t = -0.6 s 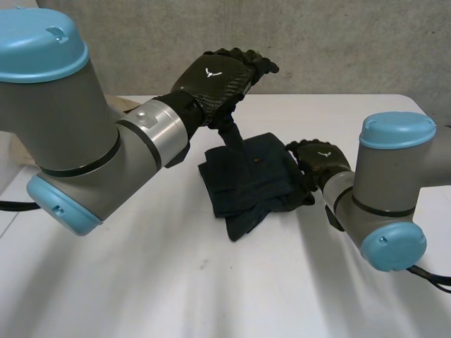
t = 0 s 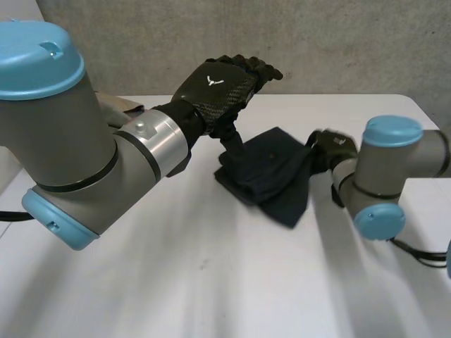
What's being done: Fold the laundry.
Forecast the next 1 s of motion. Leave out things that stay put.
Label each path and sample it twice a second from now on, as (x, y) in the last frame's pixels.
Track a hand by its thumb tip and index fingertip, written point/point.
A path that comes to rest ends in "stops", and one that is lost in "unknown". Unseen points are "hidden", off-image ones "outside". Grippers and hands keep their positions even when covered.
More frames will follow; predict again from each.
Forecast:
dark folded pants: (268, 174) (337, 155) (350, 151)
left robot hand: (240, 156)/(281, 77) (245, 157)/(286, 76) (244, 168)/(283, 89)
right robot hand: (309, 167)/(308, 146) (420, 146)/(422, 130) (402, 162)/(397, 122)

